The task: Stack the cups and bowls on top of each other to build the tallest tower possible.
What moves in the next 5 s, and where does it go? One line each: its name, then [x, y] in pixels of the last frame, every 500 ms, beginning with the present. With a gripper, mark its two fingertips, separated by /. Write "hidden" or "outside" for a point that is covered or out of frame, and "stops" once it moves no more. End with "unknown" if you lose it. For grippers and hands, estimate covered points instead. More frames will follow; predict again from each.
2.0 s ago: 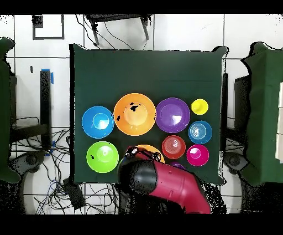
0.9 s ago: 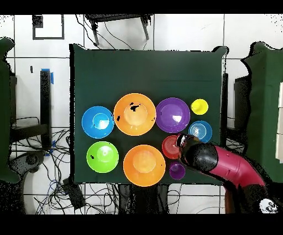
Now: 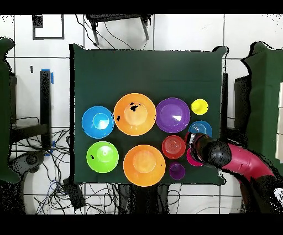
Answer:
translucent blue cup: [200, 132] [200, 132] [200, 132] [200, 132] [202, 133] [205, 135] stops
gripper: [190, 135]/[199, 137] [193, 138]/[200, 140] [196, 140]/[204, 142] [199, 138]/[207, 140] [202, 133]/[210, 136] [205, 135]/[213, 137] [208, 134]/[215, 136] [211, 133]/[219, 135] [213, 131]/[221, 133] [208, 129]/[216, 131] [206, 129]/[213, 131]

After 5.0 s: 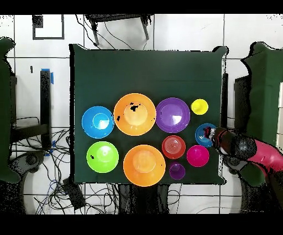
gripper: [206, 129]/[213, 131] [206, 129]/[214, 131] [207, 130]/[215, 132] [210, 127]/[218, 129] [215, 124]/[222, 126] [218, 121]/[225, 123] [216, 122]/[224, 124] [219, 125]/[227, 126] [227, 131]/[234, 132] [223, 137]/[231, 138] [214, 142]/[222, 142]

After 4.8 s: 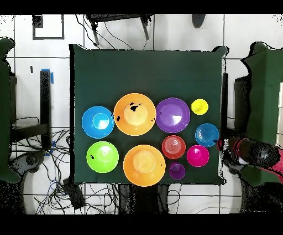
gripper: [218, 140]/[225, 141] [212, 143]/[219, 143] [212, 142]/[219, 143] [211, 140]/[219, 140] [210, 137]/[218, 138] [213, 136]/[221, 137] [215, 136]/[222, 137] [216, 136]/[222, 136] [219, 135]/[219, 135] [218, 134]/[220, 134] [215, 134]/[223, 135]

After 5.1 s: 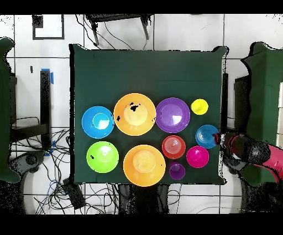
translucent blue cup: [207, 137] [207, 137] [204, 136] [203, 136] [205, 137] [207, 136] [193, 124] [170, 105] [160, 78] [166, 73] [170, 71]
gripper: [215, 134]/[223, 135] [213, 134]/[220, 135] [215, 135]/[215, 135] [215, 136]/[215, 136] [219, 138]/[219, 138] [221, 137]/[221, 137] [209, 125]/[209, 125] [187, 105]/[187, 105] [175, 77]/[175, 77] [180, 67]/[180, 67] [184, 74]/[184, 74]

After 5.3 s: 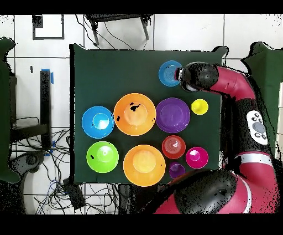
translucent blue cup: [171, 74] [165, 70] [154, 70] stops
gripper: [184, 74]/[184, 74] [176, 72]/[176, 72] [166, 73]/[166, 73] [163, 72]/[170, 74] [163, 71]/[170, 73] [164, 65]/[172, 68] [159, 68]/[168, 71] [146, 83]/[155, 86] [131, 89]/[140, 93] [130, 91]/[138, 95] [134, 91]/[141, 95]

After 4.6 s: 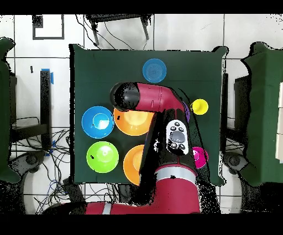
large orange bowl: [135, 114] [135, 114] [135, 114] [135, 114] [135, 114] [138, 110] [138, 109] [138, 111] stops
gripper: [131, 90]/[139, 94] [133, 91]/[140, 96] [127, 93]/[134, 98] [126, 94]/[133, 100] [127, 95]/[133, 100] [122, 98]/[128, 103] [122, 98]/[129, 103] [123, 97]/[130, 103] [124, 97]/[131, 103] [125, 97]/[131, 103] [122, 97]/[129, 103]

